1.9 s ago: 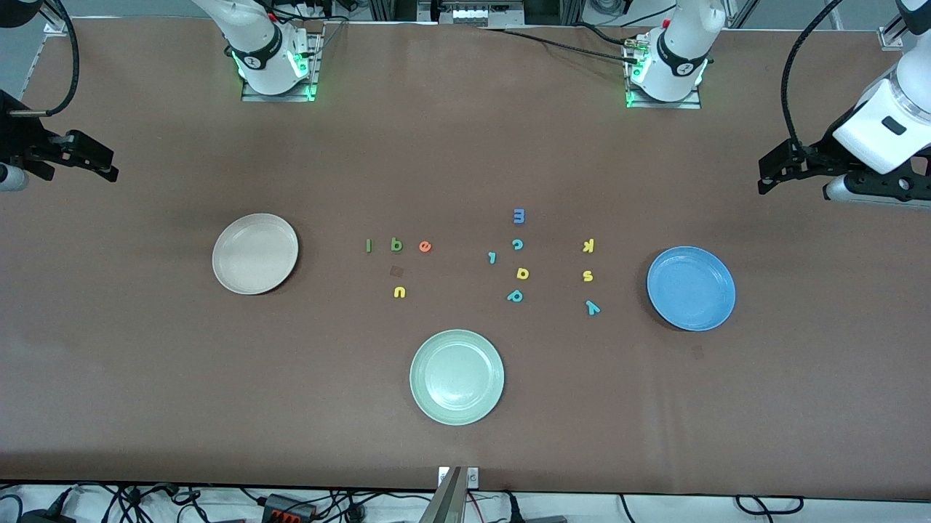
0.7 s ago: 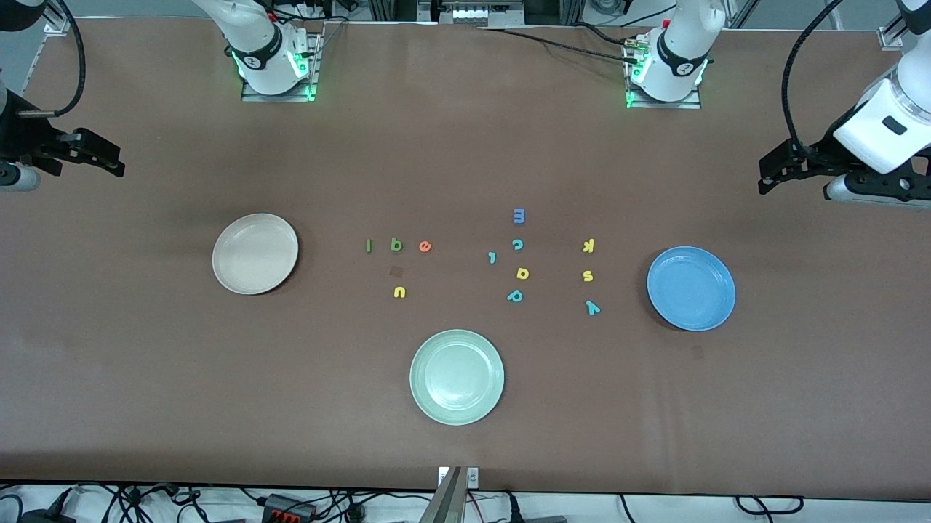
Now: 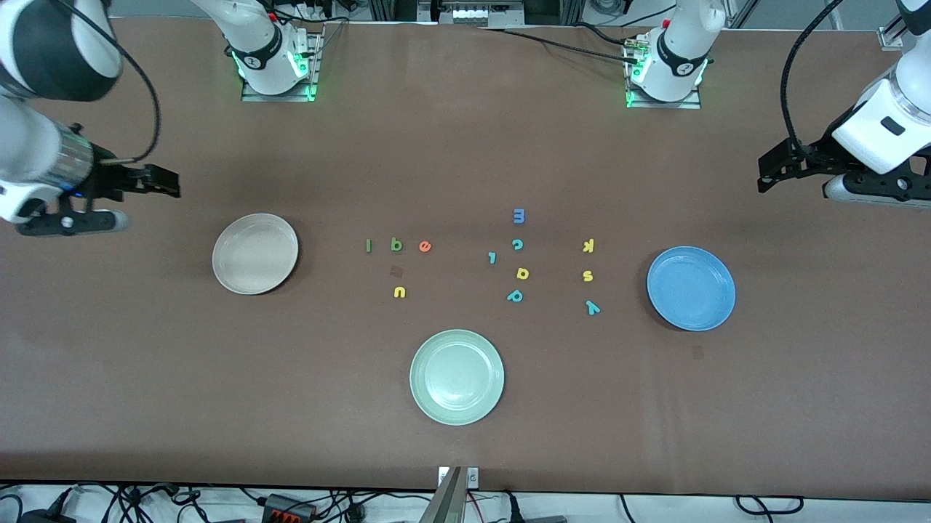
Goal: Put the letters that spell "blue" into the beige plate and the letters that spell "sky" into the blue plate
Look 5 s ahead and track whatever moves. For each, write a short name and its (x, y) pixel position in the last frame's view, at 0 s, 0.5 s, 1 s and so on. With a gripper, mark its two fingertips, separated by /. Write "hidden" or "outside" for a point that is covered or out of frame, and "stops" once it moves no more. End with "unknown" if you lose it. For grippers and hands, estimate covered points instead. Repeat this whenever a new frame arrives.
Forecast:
robot's left gripper: (761, 188)/(820, 193) (758, 189)/(817, 194) (753, 180)/(811, 185) (732, 188)/(786, 194) (666, 255)/(713, 255) (602, 282)/(643, 281) (583, 279)/(621, 279) (577, 274)/(606, 275) (584, 275)/(598, 275) (596, 277)/(604, 277) (674, 280)/(684, 280)
robot's right gripper: (122, 196)/(174, 193) (207, 222)/(253, 212) (259, 240)/(300, 229) (315, 241)/(354, 236) (336, 245)/(373, 244) (354, 247)/(378, 246) (357, 246)/(376, 246) (364, 245)/(372, 245) (362, 251)/(366, 251) (287, 258)/(290, 259) (258, 248)/(262, 248)

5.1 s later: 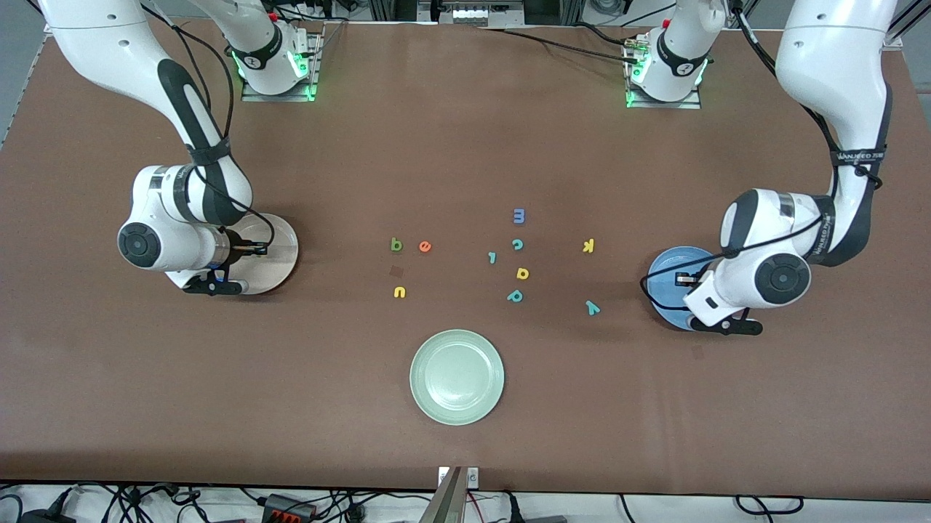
robot's left gripper: (688, 281)/(698, 282) (671, 285)/(684, 286) (645, 292)/(684, 297) (596, 306)/(638, 305) (580, 308)/(619, 308) (582, 306)/(614, 306) (583, 309)/(604, 309) (590, 310)/(600, 310) (628, 304)/(639, 303) (684, 281)/(695, 280) (687, 268)/(697, 268)
robot's right gripper: (256, 249)/(260, 249) (246, 258)/(270, 257) (325, 253)/(363, 249) (379, 243)/(413, 242) (386, 244)/(405, 244) (388, 244)/(404, 244) (388, 252)/(398, 252) (312, 269)/(323, 270) (262, 250)/(273, 249) (267, 243)/(278, 243) (248, 250)/(285, 247)

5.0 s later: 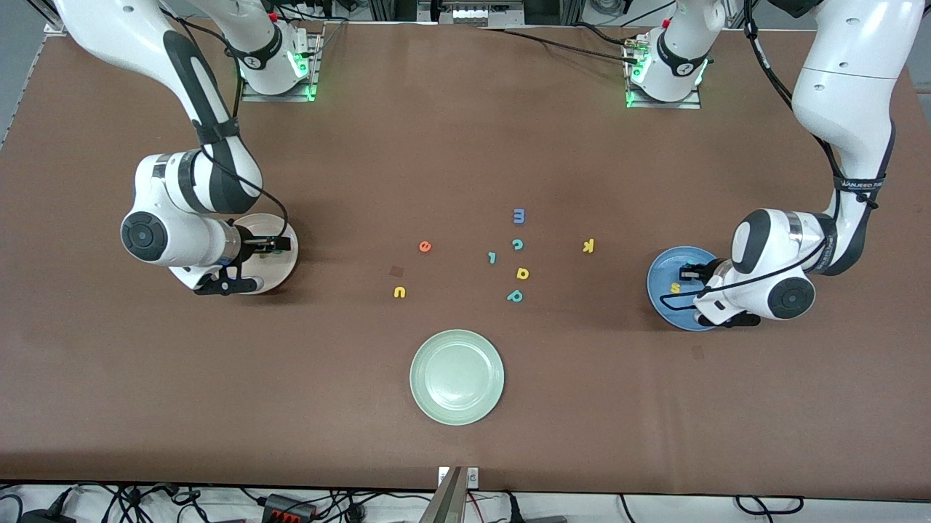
yellow letter k: (589, 245) (589, 245) (589, 245) hidden hidden hidden hidden hidden hidden hidden (694, 307)
robot's left gripper: (687, 268)/(697, 268) (671, 270)/(704, 270) (602, 249)/(641, 256) (575, 241)/(610, 246) (575, 242)/(609, 248) (589, 246)/(597, 248) (618, 257)/(627, 258) (697, 287)/(708, 289) (693, 303)/(703, 305) (686, 308)/(724, 316) (716, 290)/(769, 298)
robot's right gripper: (248, 249)/(284, 247) (306, 253)/(346, 249) (374, 249)/(407, 254) (406, 241)/(429, 246) (411, 243)/(432, 248) (414, 245)/(430, 249) (411, 253)/(421, 255) (304, 257)/(316, 259) (241, 252)/(252, 252) (228, 254)/(246, 252) (238, 276)/(278, 272)

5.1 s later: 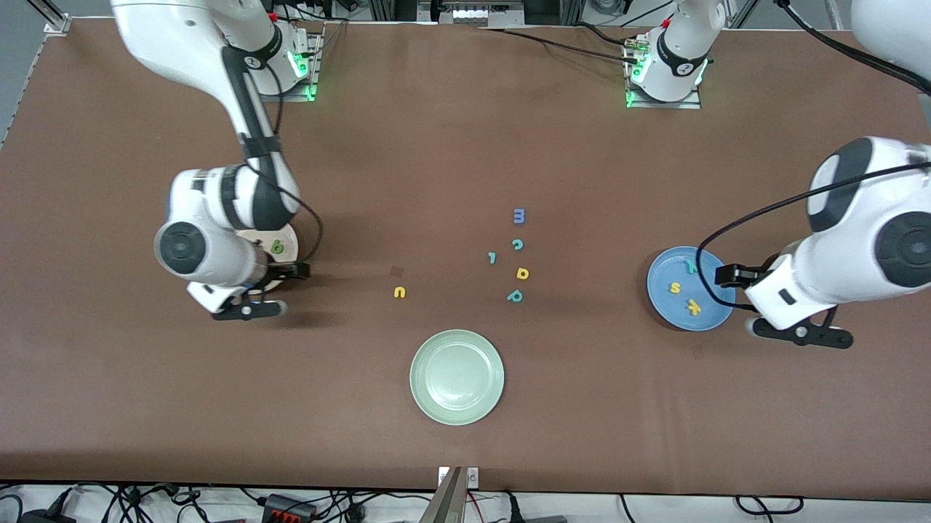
robot's left gripper: (724, 282)/(778, 289) (764, 248)/(820, 254) (780, 206)/(841, 210) (770, 194)/(830, 199) stops
robot's right gripper: (260, 279)/(301, 276) (338, 282)/(376, 284) (367, 288)/(405, 288) (388, 287)/(418, 289) (395, 290)/(412, 291) (394, 291)/(410, 291) (393, 291)/(409, 292) (395, 292)/(405, 292) (348, 284)/(359, 284) (277, 259)/(287, 258) (251, 232)/(261, 231)

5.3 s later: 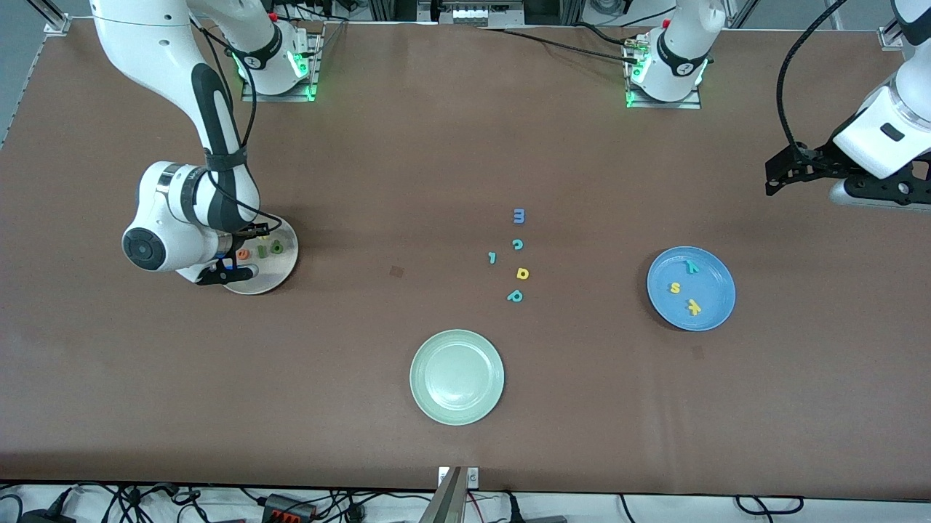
robot's right gripper: (252, 230)/(264, 229) (233, 239)/(270, 234) (186, 252)/(228, 247) (187, 259)/(231, 262) (161, 264)/(209, 267) (77, 249)/(127, 255) (39, 227)/(93, 234) (41, 224)/(98, 229) (53, 205)/(108, 208) stops

